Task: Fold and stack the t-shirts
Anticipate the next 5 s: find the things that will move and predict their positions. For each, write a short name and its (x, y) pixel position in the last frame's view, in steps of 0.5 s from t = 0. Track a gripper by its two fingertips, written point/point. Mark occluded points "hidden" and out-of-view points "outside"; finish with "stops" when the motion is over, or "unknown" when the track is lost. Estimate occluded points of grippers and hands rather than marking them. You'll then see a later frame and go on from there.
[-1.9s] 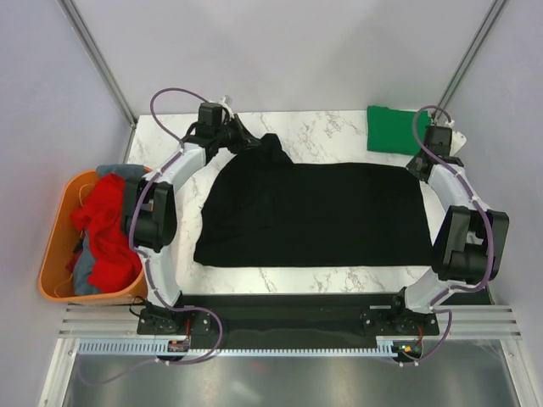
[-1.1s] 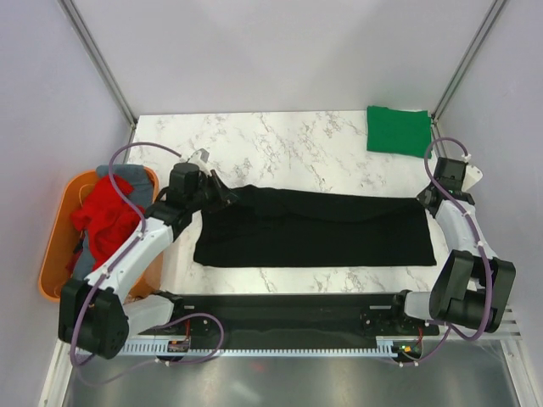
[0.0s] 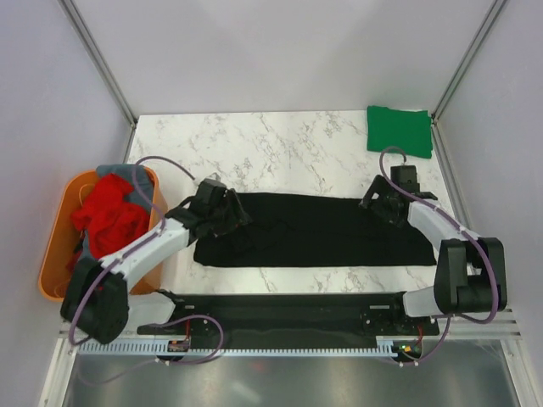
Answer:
black t-shirt: (314, 231) (305, 232) (298, 233) (299, 233) (298, 211) (297, 191) stops
robot's left gripper: (234, 227)/(250, 218) (252, 210)/(267, 202) (270, 158)/(289, 151) (226, 228)/(245, 222) (227, 230)/(243, 225) (231, 230)/(247, 225) (253, 242)/(270, 239) (282, 270)/(301, 267) (289, 271)/(307, 267) (305, 269)/(305, 269) (296, 265)/(296, 265)
robot's right gripper: (361, 206)/(383, 219) (310, 234)/(333, 244) (258, 234)/(285, 238) (271, 201)/(297, 200) (261, 169)/(284, 171) (271, 137)/(289, 149) (334, 182)/(360, 191) (358, 237)/(378, 246) (359, 251)/(373, 257) (361, 250)/(368, 253) (358, 253)/(364, 256)

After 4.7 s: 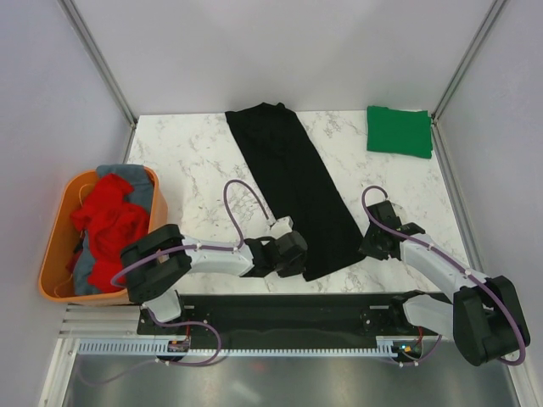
black t-shirt: (297, 191) (294, 191) (290, 191) (285, 197) (282, 197) (279, 183) (277, 177) stops
robot's left gripper: (304, 269)/(304, 269) (294, 267)/(294, 267) (290, 268)/(290, 268) (275, 261)/(275, 261) (264, 278)/(264, 278) (249, 231)/(249, 231) (246, 198)/(246, 198) (244, 186)/(244, 186) (229, 179)/(244, 166) (252, 198)/(266, 190) (266, 205)/(279, 199)
robot's right gripper: (362, 250)/(367, 253) (353, 251)/(366, 257) (357, 255)/(357, 255) (349, 257)/(349, 257) (346, 260)/(346, 260) (331, 202)/(331, 202) (319, 170)/(319, 170) (312, 159)/(312, 159) (298, 138)/(318, 145) (306, 206)/(327, 211) (314, 219)/(327, 220)

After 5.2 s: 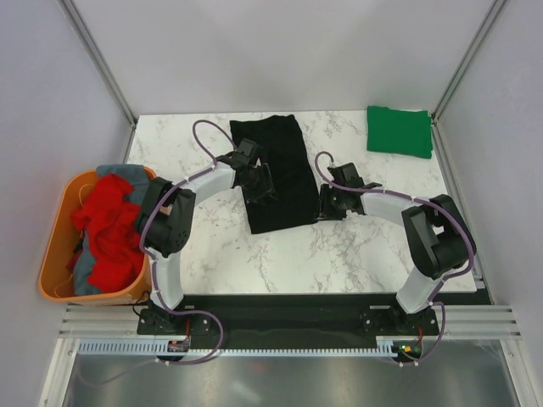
black t-shirt: (276, 174) (276, 174) (276, 175) (286, 196) (286, 196) (286, 196) (286, 196) (293, 214) (294, 227) (295, 227) (292, 221)
robot's left gripper: (265, 203)/(277, 198) (256, 170)/(269, 167) (238, 180)/(253, 176) (238, 260)/(253, 256) (239, 265)/(256, 258) (247, 258)/(256, 254) (252, 253)/(252, 253) (255, 268)/(255, 268) (267, 253)/(267, 253) (250, 225)/(250, 225) (250, 193)/(250, 193)
robot's right gripper: (315, 218)/(321, 219) (314, 219)/(316, 220) (315, 223)/(315, 223) (312, 253)/(331, 257) (319, 259)/(337, 263) (321, 251)/(324, 252) (323, 252)/(323, 252) (333, 269)/(333, 269) (346, 246)/(346, 246) (334, 214)/(334, 214) (327, 186)/(327, 186)

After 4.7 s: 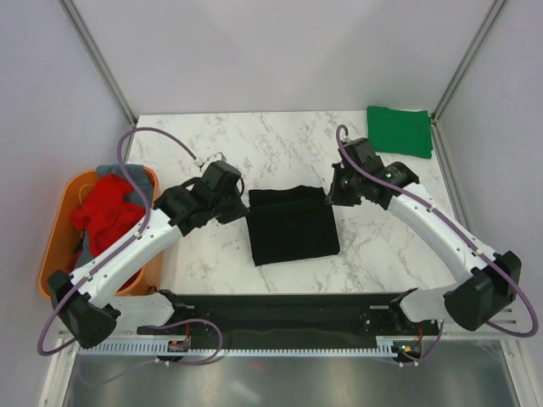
black t-shirt: (292, 226) (292, 217) (288, 207) (287, 204) (288, 208) (290, 213) (290, 214) (290, 213) (291, 212) (303, 202) (349, 160)
robot's left gripper: (246, 211)/(246, 211) (251, 188)/(251, 188) (240, 174)/(251, 169) (232, 164)/(254, 153) (224, 245)/(246, 237) (228, 257)/(249, 251) (236, 263)/(256, 258) (239, 257)/(258, 252) (239, 257)/(258, 252) (239, 256)/(257, 252) (237, 254)/(255, 248)
robot's right gripper: (328, 201)/(328, 201) (325, 182)/(325, 182) (306, 165)/(322, 168) (315, 171)/(332, 175) (314, 223)/(321, 225) (300, 215)/(318, 220) (322, 199)/(346, 203) (324, 197)/(341, 201) (324, 197)/(324, 197) (338, 176)/(338, 176) (374, 123)/(374, 123)

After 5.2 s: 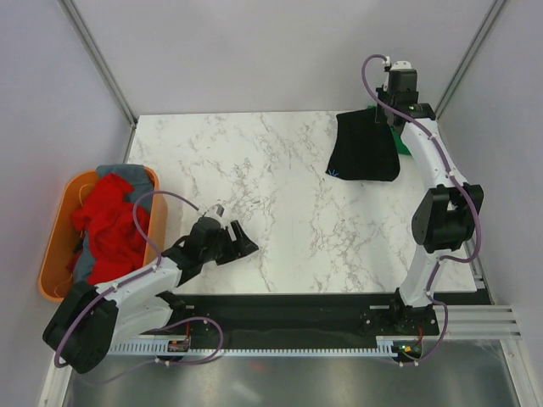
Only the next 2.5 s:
black t-shirt: (365, 147) (388, 121) (390, 120) (391, 126) stops
robot's right gripper: (385, 114)/(385, 114) (406, 89)/(406, 89) (410, 86)/(410, 86) (416, 90)/(444, 94) (418, 86)/(443, 102) (345, 139)/(371, 147)

